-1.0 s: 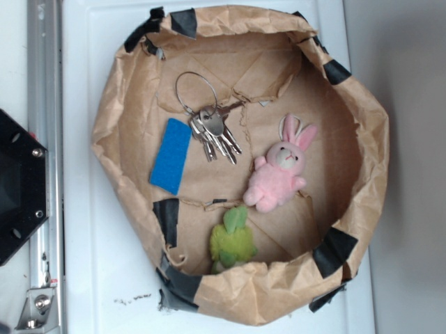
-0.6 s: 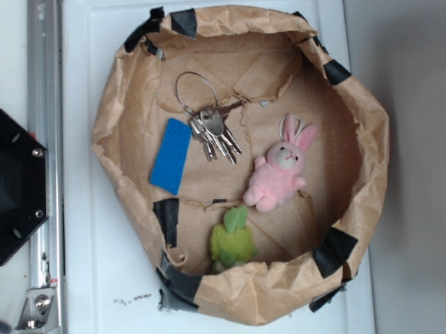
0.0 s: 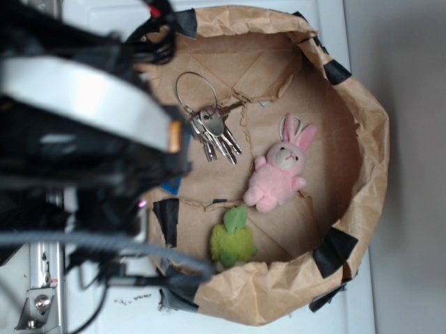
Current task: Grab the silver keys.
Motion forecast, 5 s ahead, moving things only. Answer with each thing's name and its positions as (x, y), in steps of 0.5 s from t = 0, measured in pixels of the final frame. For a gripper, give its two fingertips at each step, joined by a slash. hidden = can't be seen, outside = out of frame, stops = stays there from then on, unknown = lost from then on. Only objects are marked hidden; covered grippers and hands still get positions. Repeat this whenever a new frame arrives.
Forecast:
robot's right gripper: (141, 118)/(139, 211) (222, 57)/(195, 137) (223, 57)/(195, 136) (256, 77)/(197, 127) (260, 81)/(197, 118) (270, 80)/(211, 112) (274, 78)/(214, 108) (259, 75)/(199, 102) (239, 80)/(180, 104) (239, 84)/(183, 106) (228, 86)/(176, 106)

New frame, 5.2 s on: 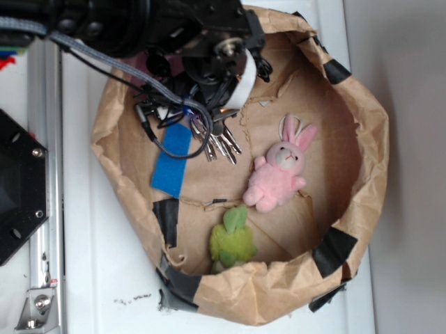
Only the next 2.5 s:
robot's right gripper: (220, 86)/(174, 104) (203, 89)/(177, 99) (196, 91)/(181, 97) (196, 93)/(180, 99) (264, 97)/(245, 105) (242, 116)/(222, 123)

